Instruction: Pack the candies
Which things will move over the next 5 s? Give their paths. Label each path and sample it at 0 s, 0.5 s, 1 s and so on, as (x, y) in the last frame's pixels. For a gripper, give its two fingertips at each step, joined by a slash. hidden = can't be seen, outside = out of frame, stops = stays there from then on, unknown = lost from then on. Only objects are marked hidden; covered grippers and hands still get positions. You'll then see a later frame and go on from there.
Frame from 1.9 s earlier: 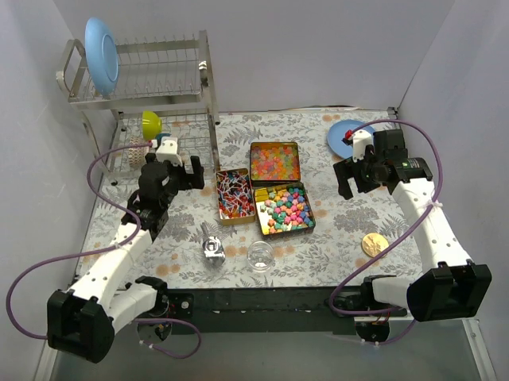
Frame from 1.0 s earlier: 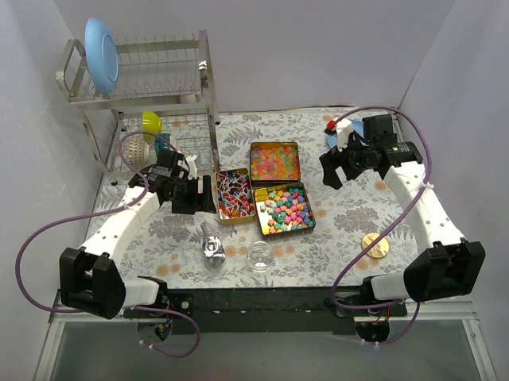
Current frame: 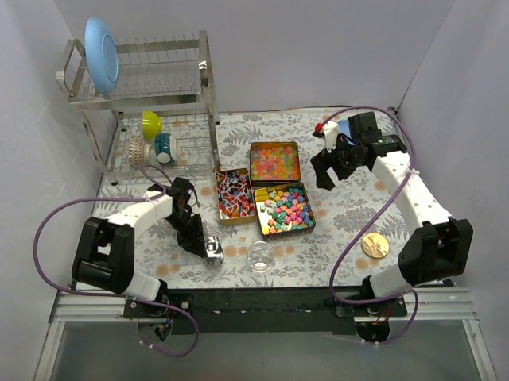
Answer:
metal scoop: (212, 247) (210, 221) (219, 208) (233, 203) (241, 196) (242, 193) (241, 194) (241, 195) (242, 194) (244, 194) (246, 193)
robot's left gripper: (204, 256)/(207, 255) (201, 220)/(203, 220) (215, 212)/(215, 213) (230, 196)/(230, 197) (236, 186)/(237, 187) (238, 187)/(239, 189) (236, 191)/(236, 193) (236, 187)/(237, 188) (237, 186)/(238, 187) stops
robot's right gripper: (317, 185)/(335, 168) (307, 174)/(323, 156) (295, 169)/(299, 142) (274, 190)/(270, 165) (263, 192)/(260, 176) (259, 187)/(258, 176) (260, 189)/(259, 177) (264, 190)/(263, 178) (262, 187)/(261, 178) (260, 187)/(259, 179) (260, 186)/(259, 183)

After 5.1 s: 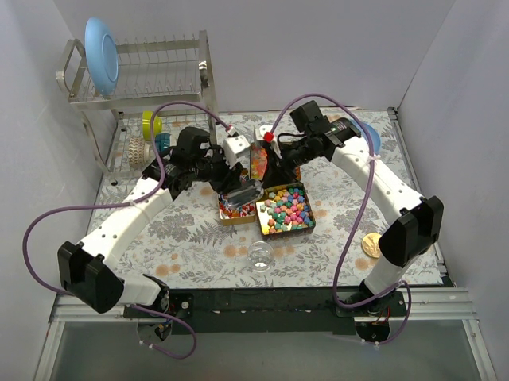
metal scoop: (247, 193) (293, 188) (298, 193) (296, 196) (297, 205) (302, 211) (299, 215) (290, 218) (282, 225) (276, 228) (273, 231)
square tin of colourful star candies: (284, 210) (284, 210) (284, 210) (284, 210) (284, 210) (284, 210) (284, 210) (283, 212) (275, 219) (271, 222) (270, 224)
robot's left gripper: (236, 176)/(241, 185) (220, 193)/(230, 197) (225, 205)/(231, 207) (225, 209)/(232, 211) (224, 212)/(232, 215) (224, 219)/(231, 221) (222, 221)/(230, 222) (224, 223)/(231, 224) stops
robot's right gripper: (263, 186)/(262, 183) (305, 185)/(306, 182) (306, 187)/(305, 184) (307, 189)/(305, 186) (298, 207)/(297, 204) (310, 207)/(309, 204) (314, 205)/(313, 203) (302, 211)/(301, 208) (294, 225)/(293, 222) (289, 228)/(288, 226) (284, 237)/(282, 232)

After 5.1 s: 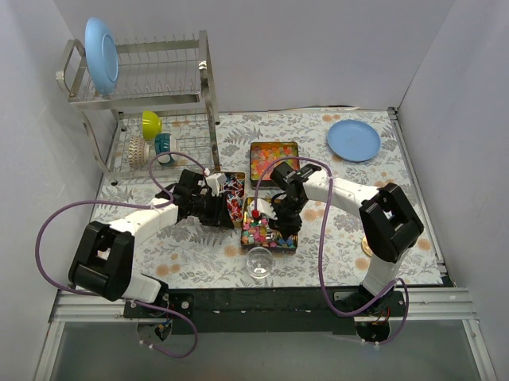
metal scoop: (273, 231) (268, 236) (269, 227) (272, 218) (277, 241) (270, 252) (274, 240) (283, 220) (291, 200) (296, 191) (297, 188)
narrow tin of lollipops: (227, 199) (226, 199) (226, 199) (226, 199) (226, 199) (226, 199) (226, 199) (226, 199) (226, 199) (226, 199) (236, 187)
square tin of colourful star candies: (270, 225) (270, 229) (270, 228) (270, 226) (270, 226) (270, 226) (270, 226) (270, 226) (270, 226) (270, 226) (278, 214)
robot's left gripper: (227, 225)/(233, 226) (226, 222)/(232, 223) (226, 206)/(231, 207) (222, 198)/(229, 200) (213, 197)/(226, 201) (208, 192)/(223, 195) (208, 192)/(223, 195) (215, 195)/(227, 197) (232, 206)/(242, 208) (243, 205)/(249, 206) (258, 188)/(263, 188)
robot's right gripper: (284, 238)/(282, 233) (285, 237)/(284, 235) (286, 225)/(286, 223) (294, 217)/(294, 215) (305, 231)/(304, 229) (297, 241)/(296, 239) (294, 236)/(292, 234) (299, 230)/(297, 228) (326, 196)/(326, 194) (330, 192)/(331, 189) (330, 189)/(331, 186)

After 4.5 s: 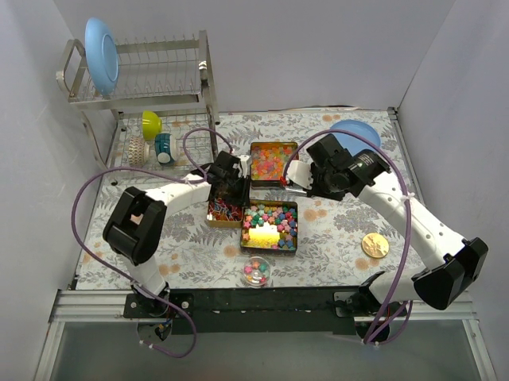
metal scoop: (296, 190) (297, 188) (299, 185) (302, 179) (305, 172) (289, 182) (276, 188) (286, 186) (300, 184) (308, 182) (305, 180)
narrow tin of lollipops: (226, 199) (237, 186) (247, 173) stops
square tin of colourful star candies: (270, 226) (279, 213) (288, 200) stops
square tin of orange gummy candies: (274, 164) (283, 158) (291, 153) stops
robot's left gripper: (243, 204)/(249, 205) (259, 186)/(264, 186) (258, 179)/(273, 181) (233, 177)/(251, 180) (238, 217)/(239, 217) (259, 192)/(260, 192) (266, 188)/(267, 188) (255, 183)/(256, 183) (244, 204)/(245, 204) (245, 208)/(246, 208) (252, 214)/(253, 214)
robot's right gripper: (330, 191)/(331, 189) (330, 189)/(331, 186) (331, 189)/(331, 186) (328, 171)/(328, 169) (331, 163)/(331, 161) (305, 172)/(304, 170) (292, 177)/(292, 175) (301, 175)/(301, 173) (318, 178)/(317, 176) stops

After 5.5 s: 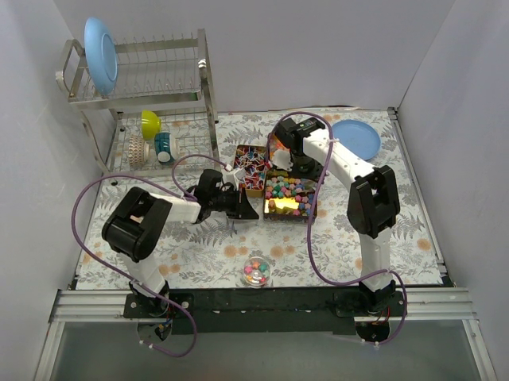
metal scoop: (306, 181) (300, 188) (292, 191) (282, 193) (279, 192) (278, 188) (276, 189) (273, 218) (270, 250) (261, 265) (262, 257)
robot's left gripper: (259, 217)/(259, 217) (260, 219)/(261, 219) (262, 217)/(263, 217) (262, 214)/(263, 214) (261, 214)/(262, 214) (257, 208)/(258, 208) (239, 197)/(240, 198) (220, 195)/(221, 195) (215, 192)/(216, 192) (214, 185)/(215, 185) (215, 174)/(221, 175)
robot's right gripper: (321, 183)/(322, 181) (317, 186)/(318, 184) (309, 190)/(310, 188) (302, 193)/(302, 191) (300, 206)/(301, 205) (296, 204)/(296, 203) (299, 194)/(300, 192) (299, 219)/(298, 217) (300, 233)/(299, 231) (294, 236)/(292, 234) (292, 227)/(290, 226)

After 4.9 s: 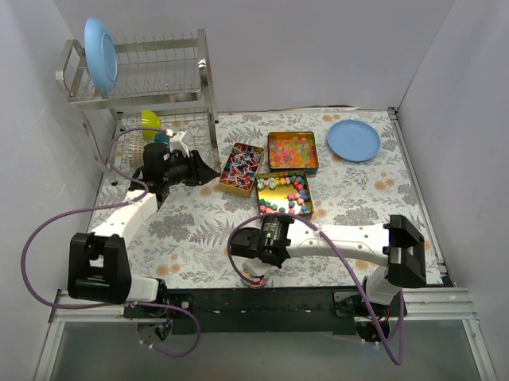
metal scoop: (259, 269) (270, 223) (310, 183) (307, 169) (307, 165) (307, 166) (303, 168) (281, 182) (281, 181) (282, 187) (282, 186)
narrow tin of lollipops: (241, 169) (241, 169) (242, 171) (246, 182) (252, 197) (260, 209) stops
square tin of colourful star candies: (284, 197) (284, 197) (285, 197) (292, 199) (298, 200) (305, 201) stops
robot's left gripper: (213, 174)/(218, 174) (228, 175)/(234, 175) (246, 187)/(251, 188) (257, 197)/(263, 199) (273, 218)/(279, 220) (285, 222)/(292, 226) (250, 167)/(259, 170) (262, 174)/(267, 173) (264, 179)/(264, 178) (265, 185)/(265, 185) (265, 184)/(265, 183)
robot's right gripper: (293, 230)/(291, 228) (306, 207)/(305, 205) (340, 191)/(341, 189) (334, 179)/(335, 177) (330, 177)/(331, 176) (333, 178)/(334, 177) (332, 179)/(332, 177) (308, 186)/(308, 184) (301, 185)/(302, 183) (307, 183)/(308, 177) (304, 195)/(305, 189)

